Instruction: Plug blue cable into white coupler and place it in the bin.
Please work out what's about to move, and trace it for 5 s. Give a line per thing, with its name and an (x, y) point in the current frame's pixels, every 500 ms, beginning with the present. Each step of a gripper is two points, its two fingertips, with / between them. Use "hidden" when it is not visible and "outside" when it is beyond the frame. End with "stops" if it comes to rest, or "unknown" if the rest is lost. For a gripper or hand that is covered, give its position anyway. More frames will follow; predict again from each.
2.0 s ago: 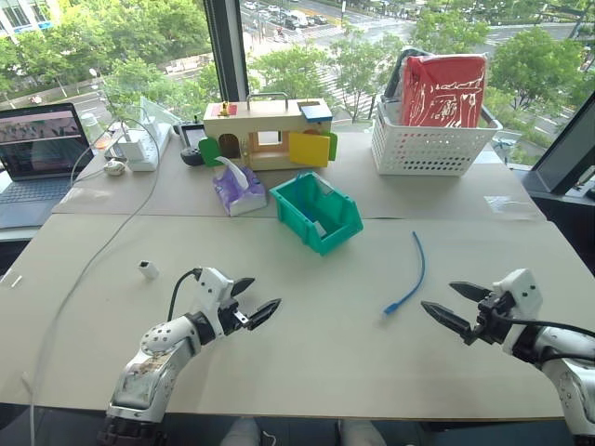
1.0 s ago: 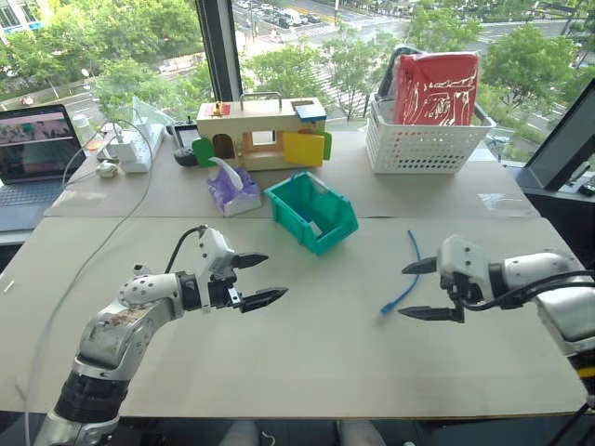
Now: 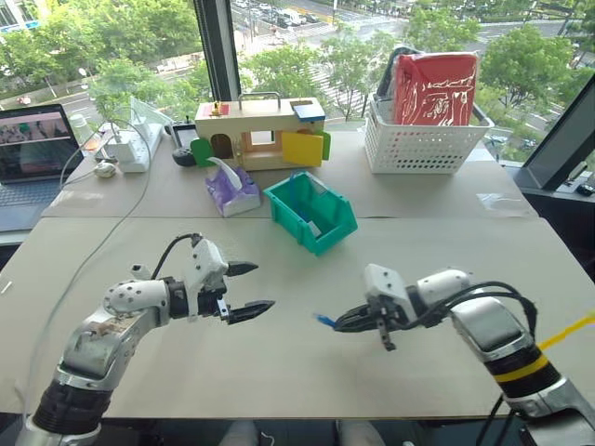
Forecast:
blue cable: (374, 305) (346, 314) (335, 318) (335, 317) (339, 315) (353, 293) (371, 251) (379, 232) (381, 229) (383, 227) (373, 226)
left gripper: (258, 266)/(275, 302) (269, 296)/(276, 338) (276, 313)/(277, 347) (278, 323)/(279, 335) (285, 321)/(287, 328) (304, 304)/(306, 311) (330, 276)/(333, 281) (341, 265)/(346, 269) (343, 265)/(348, 270) (345, 266)/(350, 271) (284, 257)/(305, 266)
right gripper: (334, 324)/(334, 329) (306, 329)/(306, 334) (295, 330)/(295, 337) (296, 327)/(296, 340) (325, 284)/(314, 307) (351, 270)/(334, 290) (353, 261)/(343, 269) (357, 255)/(351, 258) (355, 253)/(349, 256) (352, 250)/(347, 253) (343, 249)/(338, 251)

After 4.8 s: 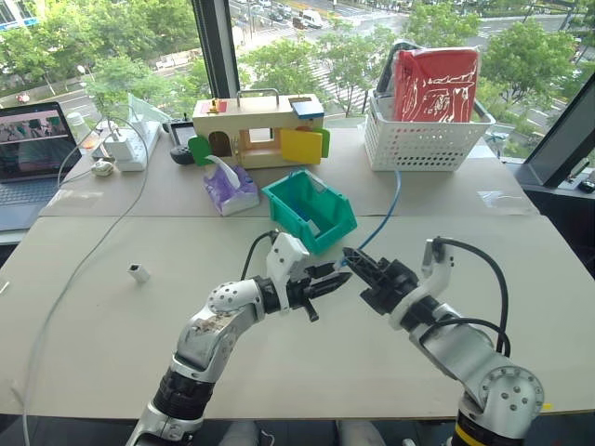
blue cable: (379, 226) (363, 226) (350, 229) (350, 228) (350, 228) (370, 212) (374, 222) (367, 233) (361, 243) (358, 253) (359, 255)
white coupler: (139, 273) (141, 272) (140, 271) (139, 272) (137, 270) (258, 270) (319, 293) (322, 297) (326, 302) (328, 306) (329, 306)
left gripper: (337, 265)/(352, 274) (203, 245)/(233, 253) (92, 236)/(135, 242) (116, 253)/(145, 258) (133, 266)/(151, 269) (263, 269)/(271, 279) (324, 292)/(328, 303) (327, 297)/(331, 308) (329, 302)/(334, 312) (332, 306)/(336, 316) (332, 306)/(336, 316)
right gripper: (349, 248)/(343, 250) (335, 250)/(330, 253) (322, 253)/(317, 256) (323, 252)/(318, 255) (324, 252)/(319, 255) (341, 234)/(336, 237) (347, 249)/(342, 252) (343, 260)/(338, 262) (340, 271)/(335, 273) (337, 280)/(332, 282) (338, 281)/(333, 283)

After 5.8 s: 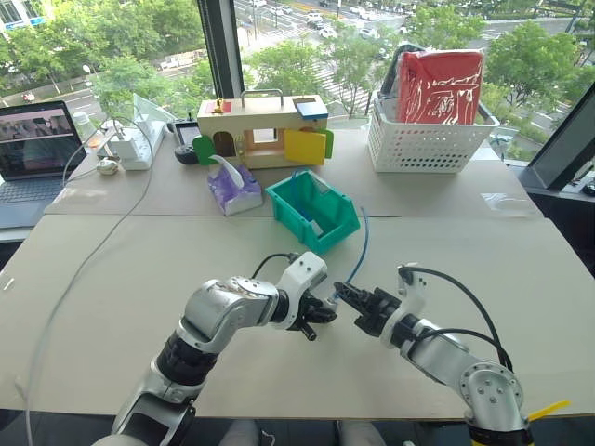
blue cable: (360, 259) (359, 259) (356, 256) (353, 260) (353, 264) (354, 271) (359, 280) (349, 277) (348, 284) (375, 283) (430, 243)
white coupler: (330, 307) (331, 309) (332, 311) (332, 318) (332, 326) (332, 334) (333, 340) (331, 342) (331, 345) (338, 339) (355, 308)
left gripper: (333, 307)/(337, 317) (334, 309)/(338, 319) (336, 312)/(339, 322) (335, 319)/(339, 330) (335, 327)/(338, 338) (335, 335)/(338, 347) (335, 340)/(338, 353) (334, 343)/(337, 355) (333, 346)/(337, 358) (340, 340)/(344, 352) (359, 308)/(363, 320)
right gripper: (339, 283)/(334, 285) (339, 285)/(333, 287) (338, 286)/(333, 289) (339, 294)/(333, 297) (340, 303)/(334, 305) (341, 312)/(335, 314) (342, 317)/(337, 320) (339, 318)/(333, 321) (339, 320)/(333, 323) (354, 310)/(349, 313) (397, 260)/(391, 264)

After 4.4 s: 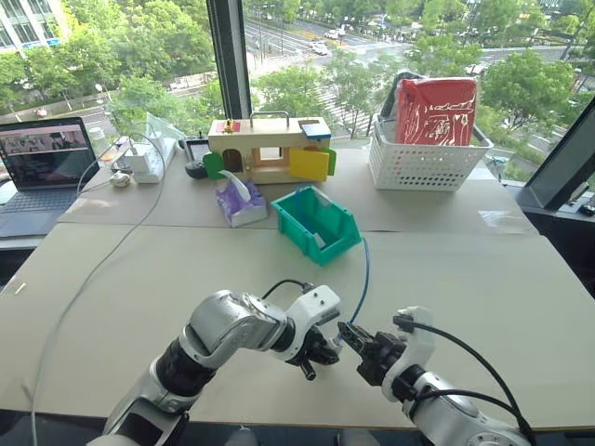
blue cable: (363, 293) (427, 244) (415, 243) (396, 243) (384, 243) (377, 243) (368, 243) (359, 246) (355, 249) (346, 244) (349, 245)
white coupler: (333, 347) (357, 309) (355, 304) (354, 299) (353, 296) (352, 296) (350, 296) (346, 297) stops
left gripper: (335, 348)/(338, 360) (361, 309)/(364, 321) (358, 303)/(363, 314) (357, 297)/(362, 307) (356, 294)/(361, 303) (355, 294)/(360, 303) (352, 294)/(357, 303) (349, 295)/(353, 305) stops
right gripper: (344, 322)/(338, 325) (396, 260)/(390, 264) (387, 265)/(381, 269) (374, 272)/(368, 274) (365, 276)/(359, 278) (362, 275)/(357, 277) (358, 276)/(352, 278) (351, 282)/(345, 283) (346, 283)/(340, 285) (370, 286)/(336, 289) (351, 286)/(340, 288)

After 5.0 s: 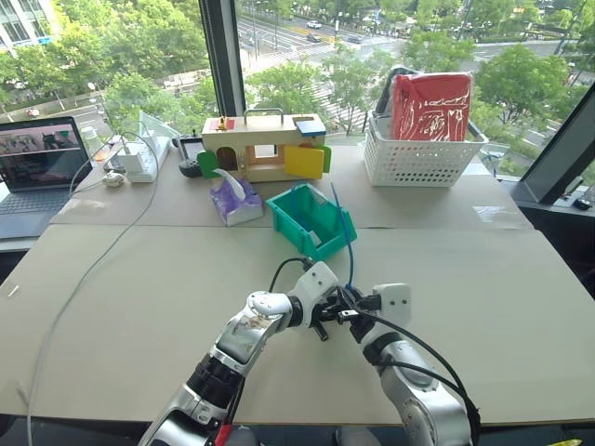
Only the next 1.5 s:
blue cable: (349, 245) (342, 241) (377, 138) (359, 125)
white coupler: (343, 300) (347, 296) (379, 213) (366, 188)
left gripper: (346, 297)/(351, 308) (337, 282)/(357, 308) (303, 270)/(326, 295) (291, 268)/(314, 293)
right gripper: (351, 286)/(340, 288) (349, 282)/(340, 282) (378, 195)/(371, 197) (363, 169)/(357, 172)

